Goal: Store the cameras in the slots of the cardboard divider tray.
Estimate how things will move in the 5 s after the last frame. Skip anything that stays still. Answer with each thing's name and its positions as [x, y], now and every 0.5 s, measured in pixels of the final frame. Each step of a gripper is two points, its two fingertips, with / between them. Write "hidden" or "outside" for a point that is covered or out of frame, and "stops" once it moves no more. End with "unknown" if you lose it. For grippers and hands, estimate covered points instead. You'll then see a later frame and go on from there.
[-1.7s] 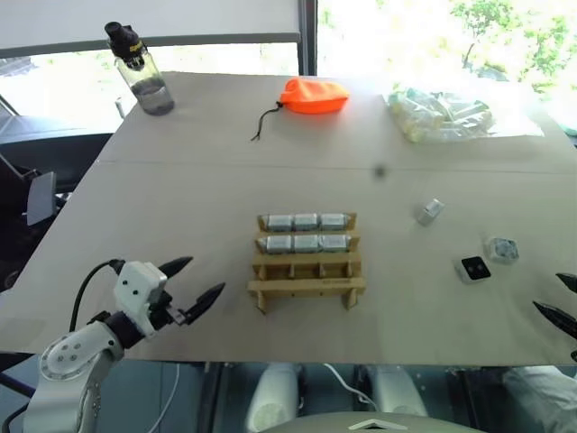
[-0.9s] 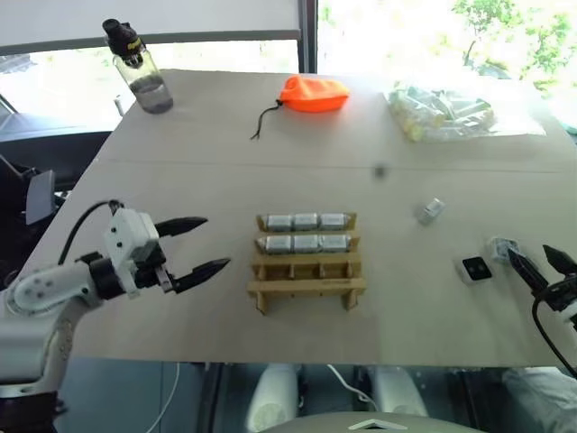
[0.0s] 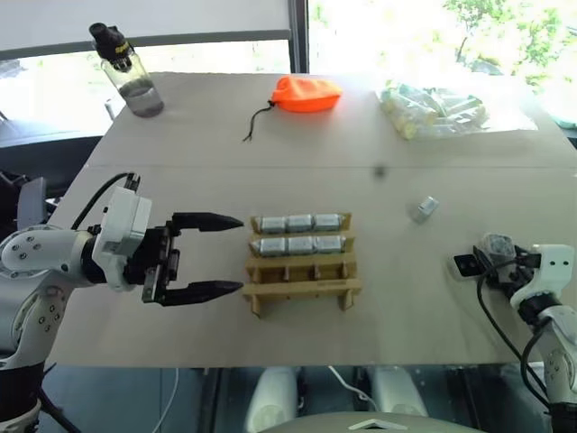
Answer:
silver cube camera: [497, 246] [497, 246] [430, 203] [342, 200] [317, 197] [303, 202] [300, 205] [283, 226] [283, 253] [280, 260] [273, 263]
left gripper: [244, 224]/[243, 285] [245, 218]/[245, 280] [272, 190]/[284, 234] [291, 164]/[305, 200] [298, 175]/[308, 209] [297, 188]/[306, 211] [298, 191]/[306, 209] [281, 213]/[288, 232] [280, 239]/[288, 259] [279, 247]/[285, 266] [271, 249]/[278, 269]
right gripper: [474, 246]/[515, 245] [482, 245]/[510, 244] [421, 215]/[431, 189] [341, 211]/[335, 183] [320, 206]/[308, 181] [308, 212]/[294, 188] [315, 212]/[297, 178] [381, 247]/[388, 197] [472, 292]/[466, 247] [500, 295]/[499, 252] [499, 280]/[496, 238]

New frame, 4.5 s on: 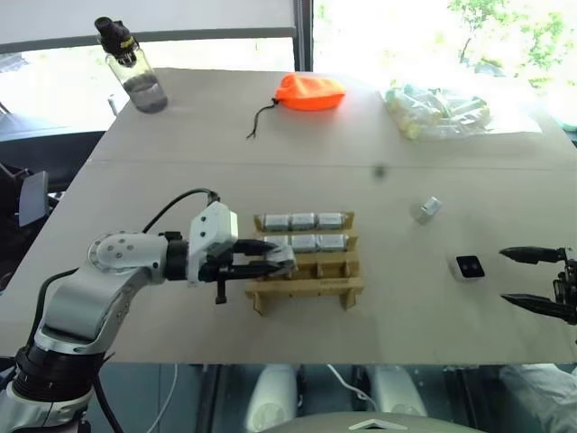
silver cube camera: [280, 260] [273, 263] [268, 266] [272, 269] [276, 270] [276, 265] stops
black-faced cube camera: [468, 268] [468, 268] [468, 268] [468, 268] [468, 268] [471, 270] [469, 269] [466, 268] [465, 268] [434, 259] [393, 242]
left gripper: [279, 247]/[285, 266] [271, 249]/[278, 269] [265, 252]/[271, 272] [274, 256]/[279, 275] [280, 253]/[285, 275] [285, 221]/[291, 263] [285, 204]/[295, 253] [286, 207]/[295, 255] [286, 207]/[295, 255] [294, 207]/[301, 257] [320, 204]/[333, 245]
right gripper: [500, 295]/[499, 252] [499, 280]/[496, 238] [501, 290]/[496, 247] [505, 287]/[499, 244] [507, 284]/[502, 242] [504, 280]/[508, 246] [475, 274]/[501, 258] [447, 268]/[485, 259] [447, 263]/[477, 260] [416, 262]/[436, 245] [380, 257]/[380, 227]

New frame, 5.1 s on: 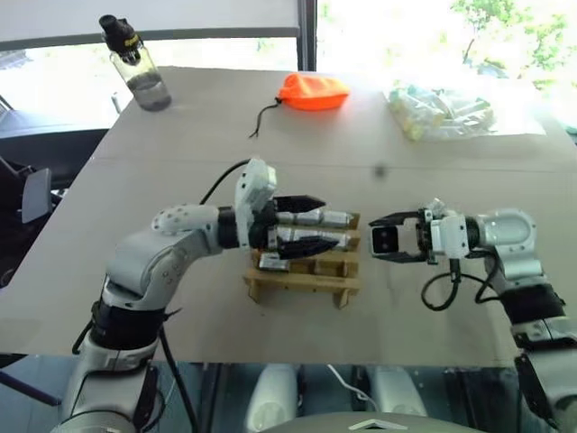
black-faced cube camera: [384, 239] [369, 215] [363, 217] [361, 219] [361, 216] [361, 217] [345, 211] [315, 222] [307, 250] [295, 260] [303, 263]
left gripper: [326, 203]/[340, 242] [349, 201]/[367, 227] [348, 199]/[368, 224] [352, 201]/[365, 216] [352, 201]/[364, 212] [354, 203]/[365, 214] [338, 196]/[349, 207] [312, 206]/[318, 224] [307, 234]/[311, 255] [294, 244]/[305, 266] [305, 250]/[315, 272]
right gripper: [372, 256]/[369, 224] [360, 231]/[354, 198] [355, 233]/[348, 200] [352, 235]/[345, 203] [352, 231]/[345, 199] [358, 231]/[348, 185] [401, 234]/[413, 192] [462, 284]/[465, 237] [472, 298]/[471, 248] [472, 294]/[470, 244] [472, 293]/[469, 242]

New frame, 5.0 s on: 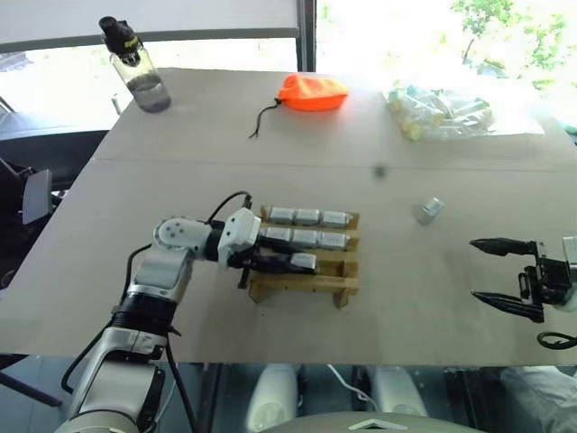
silver cube camera: [431, 211] [431, 211] [431, 211] [425, 208] [425, 208] [425, 208] [422, 208] [390, 187] [351, 228] [330, 240] [328, 252]
left gripper: [305, 250]/[315, 272] [307, 242]/[299, 290] [298, 185]/[296, 244] [279, 198]/[284, 253] [260, 208]/[273, 262] [253, 217]/[271, 267] [251, 218]/[270, 268] [251, 216]/[270, 268] [253, 209]/[267, 260] [257, 207]/[270, 258] [259, 205]/[271, 255]
right gripper: [472, 293]/[469, 242] [469, 293]/[468, 243] [452, 268]/[456, 225] [455, 229]/[447, 188] [446, 226]/[430, 188] [437, 220]/[418, 188] [429, 214]/[424, 202] [397, 195]/[392, 180] [359, 239]/[353, 221] [337, 250]/[333, 232] [334, 260]/[331, 242]

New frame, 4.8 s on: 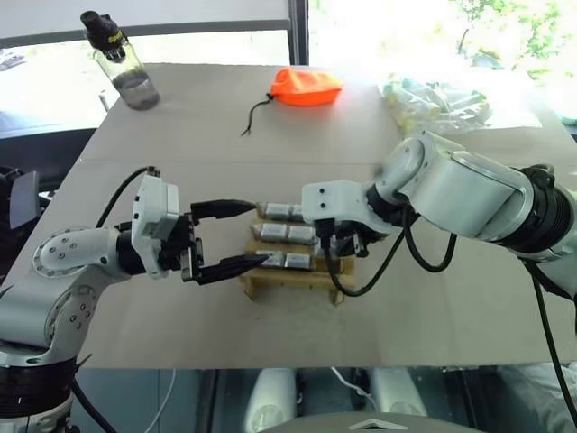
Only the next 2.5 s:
silver cube camera: [328, 248] [328, 258] [328, 261] stops
left gripper: [257, 206]/[270, 256] [262, 204]/[274, 254] [258, 219]/[267, 270] [253, 229]/[258, 282] stops
right gripper: [334, 256]/[332, 238] [334, 265]/[331, 247] [334, 268]/[331, 250] [334, 269]/[331, 251] [337, 275]/[329, 245] [338, 279]/[328, 240]

